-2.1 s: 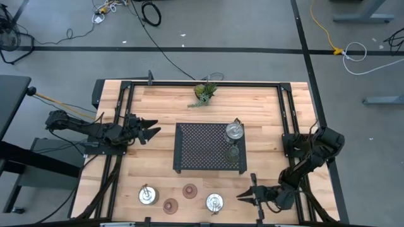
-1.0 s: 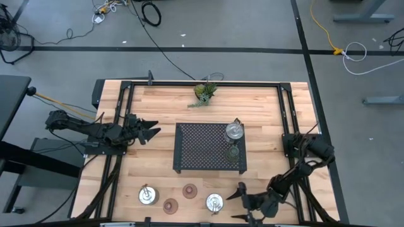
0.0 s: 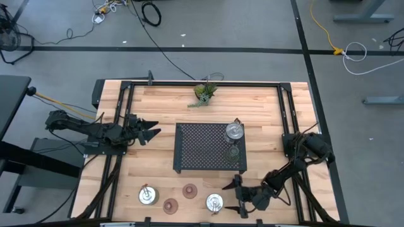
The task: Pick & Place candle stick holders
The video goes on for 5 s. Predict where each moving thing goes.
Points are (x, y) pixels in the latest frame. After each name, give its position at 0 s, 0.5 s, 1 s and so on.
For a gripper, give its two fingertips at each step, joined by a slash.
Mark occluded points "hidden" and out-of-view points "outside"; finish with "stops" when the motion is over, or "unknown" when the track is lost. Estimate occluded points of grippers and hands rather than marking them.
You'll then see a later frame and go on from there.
silver metal candle holder: (215, 202) (213, 202) (211, 202) (211, 202) (210, 204) (210, 205) (208, 205) (208, 205) (193, 211) (181, 216) (177, 219)
robot's right gripper: (224, 208)/(222, 190) (220, 205)/(219, 187) (218, 208)/(217, 190) (218, 211)/(216, 192) (214, 215)/(212, 197) (213, 215)/(210, 196) (211, 215)/(208, 197) (211, 216)/(208, 197) (209, 211)/(206, 196) (209, 206)/(208, 205) (209, 204)/(209, 202)

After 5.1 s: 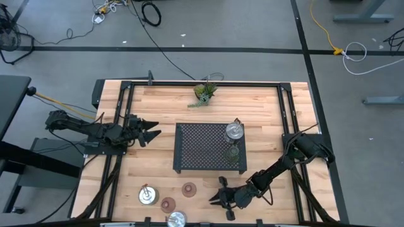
robot's left gripper: (159, 123)/(161, 131) (161, 131)/(157, 142) (166, 154)/(158, 171) (179, 179)/(169, 199) (181, 178)/(172, 197) (181, 173)/(176, 192) (169, 179)/(176, 198) (146, 184)/(159, 199) (147, 186)/(159, 201) (139, 186)/(152, 200) (141, 189)/(153, 203)

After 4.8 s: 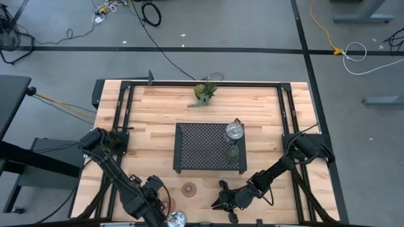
robot's left gripper: (141, 188)/(154, 202) (139, 190)/(152, 203) (140, 189)/(152, 203) (142, 190)/(154, 204) (142, 190)/(154, 204) (142, 190)/(154, 204) (138, 188)/(151, 201) (147, 196)/(158, 210) (137, 192)/(151, 205) (139, 190)/(152, 203) (143, 189)/(155, 202)

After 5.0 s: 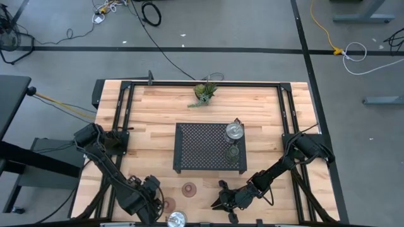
robot's left gripper: (143, 189)/(155, 202) (143, 186)/(154, 199) (143, 183)/(154, 195) (141, 177)/(152, 189) (158, 167)/(168, 182) (176, 135)/(186, 150) (197, 128)/(206, 141) (205, 126)/(213, 138) (205, 126)/(214, 139) stops

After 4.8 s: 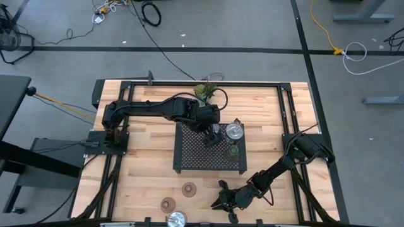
robot's left gripper: (207, 124)/(216, 138) (207, 124)/(215, 139) (207, 124)/(214, 138) (197, 124)/(203, 140) (180, 178)/(184, 200) (176, 207)/outside (174, 207)/(180, 226) (171, 205)/(178, 224) (171, 201)/(178, 220) (169, 200)/(176, 218) (169, 196)/(177, 214)

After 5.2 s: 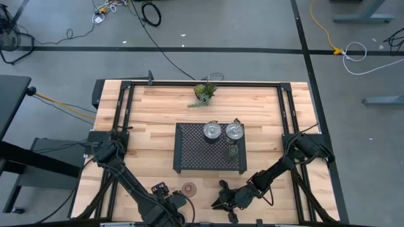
robot's left gripper: (169, 196)/(176, 214) (169, 193)/(175, 212) (168, 189)/(174, 207) (164, 180)/(172, 197) (165, 175)/(171, 193) (137, 168)/(147, 183) (147, 186)/(156, 201) (149, 191)/(158, 207) (154, 191)/(161, 208) (155, 191)/(162, 207) (158, 190)/(164, 203)

